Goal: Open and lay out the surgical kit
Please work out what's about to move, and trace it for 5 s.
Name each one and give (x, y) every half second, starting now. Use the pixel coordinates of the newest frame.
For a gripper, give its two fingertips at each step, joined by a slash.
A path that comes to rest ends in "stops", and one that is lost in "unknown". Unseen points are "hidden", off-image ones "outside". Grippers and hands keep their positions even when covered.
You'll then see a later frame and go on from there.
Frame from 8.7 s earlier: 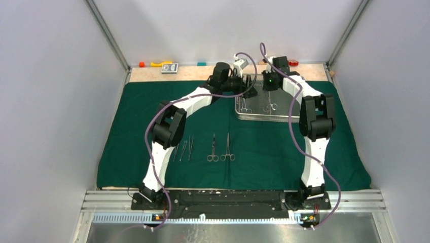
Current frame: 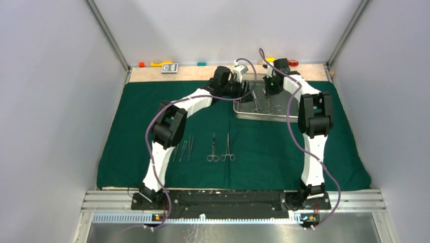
robot's left gripper: (248, 96)/(255, 99) (251, 94)/(258, 97) (256, 94)/(262, 96) (257, 97)/(264, 99) (254, 99)/(261, 102) (253, 99)/(260, 102) (252, 100)/(259, 103) (251, 99)/(258, 102) (250, 98)/(257, 102) (245, 98)/(252, 104) (239, 102)/(246, 110)
robot's right gripper: (266, 95)/(266, 95) (266, 92)/(266, 92) (266, 91)/(266, 91) (266, 91)/(268, 90) (265, 102)/(272, 99) (268, 104)/(270, 103) (269, 102)/(269, 102) (269, 98)/(270, 97) (267, 101)/(270, 100) (255, 91)/(261, 88) (251, 96)/(255, 94)

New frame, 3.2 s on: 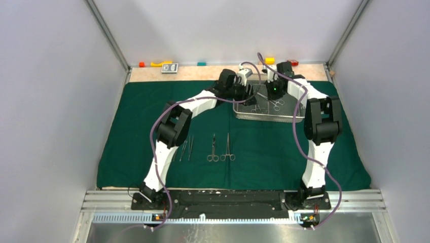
robot's left gripper: (252, 99)/(259, 103) (251, 100)/(258, 103) (249, 96)/(256, 101) (242, 100)/(249, 107) (238, 103)/(245, 111) (235, 102)/(243, 111) (237, 100)/(244, 109) (241, 99)/(248, 105) (251, 96)/(257, 100) (256, 95)/(262, 97) (254, 99)/(260, 101)
robot's right gripper: (269, 99)/(269, 99) (269, 99)/(270, 98) (264, 101)/(269, 99) (252, 93)/(258, 90) (252, 96)/(255, 94) (254, 95)/(254, 95) (256, 94)/(256, 94) (258, 89)/(258, 89) (258, 89)/(258, 89) (260, 87)/(260, 87) (259, 89)/(263, 88)

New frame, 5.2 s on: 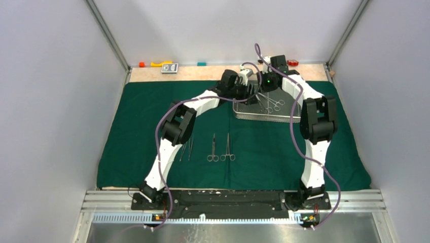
robot's right gripper: (259, 90)/(264, 89) (257, 98)/(261, 97) (258, 100)/(260, 99) (260, 99)/(260, 99) (260, 98)/(261, 98) (262, 97)/(262, 97) (262, 93)/(262, 93) (262, 93)/(264, 92) (259, 95)/(263, 94) (257, 92)/(258, 92) (257, 93)/(259, 92)

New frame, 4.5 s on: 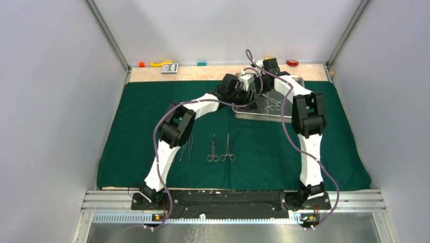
robot's left gripper: (252, 104)/(259, 107) (251, 102)/(258, 105) (250, 102)/(257, 106) (250, 101)/(256, 105) (250, 102)/(256, 105) (250, 99)/(257, 103) (250, 100)/(256, 104) (250, 101)/(256, 105) (250, 99)/(256, 104) (252, 95)/(258, 99) (253, 94)/(259, 98)
robot's right gripper: (257, 92)/(258, 92) (257, 93)/(259, 92) (260, 93)/(260, 93) (260, 93)/(260, 93) (261, 95)/(264, 94) (269, 101)/(273, 99) (271, 103)/(272, 102) (272, 100)/(272, 100) (272, 96)/(272, 96) (272, 91)/(272, 91) (273, 86)/(273, 86)

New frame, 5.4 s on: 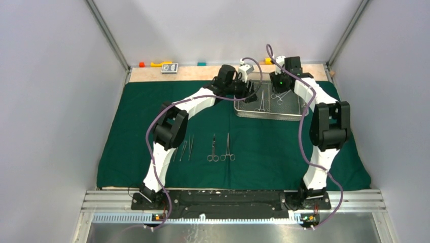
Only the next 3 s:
robot's right gripper: (273, 90)/(278, 88) (280, 94)/(290, 94) (282, 93)/(286, 93) (285, 94)/(286, 94) (285, 95)/(286, 95) (287, 90)/(287, 90) (282, 88)/(286, 87)

